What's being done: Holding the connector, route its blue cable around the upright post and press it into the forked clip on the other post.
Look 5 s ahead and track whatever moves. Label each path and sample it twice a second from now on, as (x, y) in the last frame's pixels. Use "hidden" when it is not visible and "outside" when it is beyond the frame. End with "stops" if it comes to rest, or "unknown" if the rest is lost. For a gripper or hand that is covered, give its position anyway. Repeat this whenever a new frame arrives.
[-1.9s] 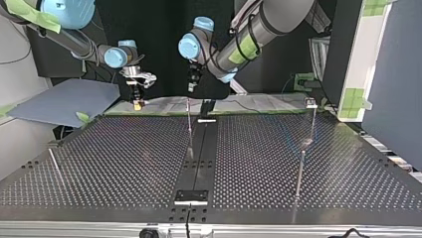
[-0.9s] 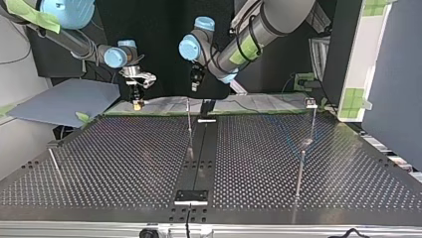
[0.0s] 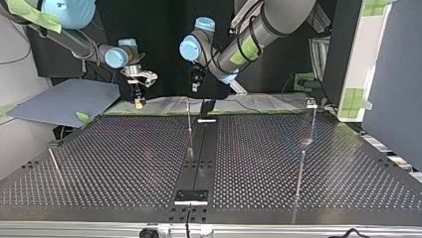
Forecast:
blue cable with connector: (247, 108) (247, 107) (247, 105) (247, 103) (248, 100) stops
robot's left gripper: (197, 87) (198, 87) (201, 85) (201, 85) (202, 86) (201, 87) (203, 86) (204, 89) (201, 93) (202, 97) (203, 99)
robot's right gripper: (141, 104) (143, 99) (147, 93) (147, 93) (144, 94) (144, 91) stops

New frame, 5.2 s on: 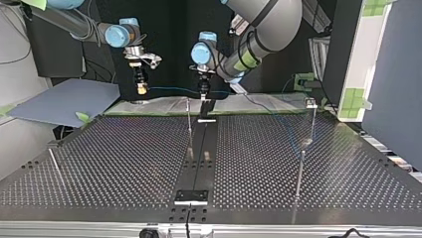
blue cable with connector: (248, 98) (248, 98) (247, 99) (247, 99) (246, 101) (245, 103) (246, 103) (246, 104) (245, 107) stops
robot's left gripper: (203, 99) (203, 97) (199, 98) (196, 103) (196, 104) (197, 104) (198, 104) (198, 105) (197, 108) (198, 113) (200, 115)
robot's right gripper: (143, 90) (142, 91) (141, 94) (138, 96) (137, 96) (135, 96) (137, 98) (139, 96) (138, 99) (137, 102) (136, 103)

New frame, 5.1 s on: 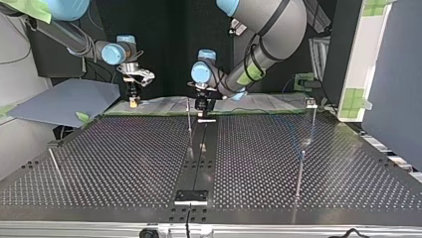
robot's left gripper: (200, 115) (199, 115) (200, 114) (201, 111) (196, 107) (198, 108) (198, 108) (196, 102) (195, 96) (193, 93) (193, 92)

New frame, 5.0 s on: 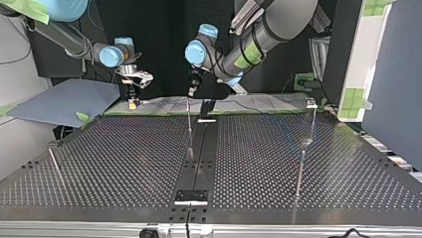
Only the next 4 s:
robot's left gripper: (193, 92) (191, 89) (186, 82) (193, 74) (203, 70) (216, 70) (223, 63) (232, 54) (242, 41)

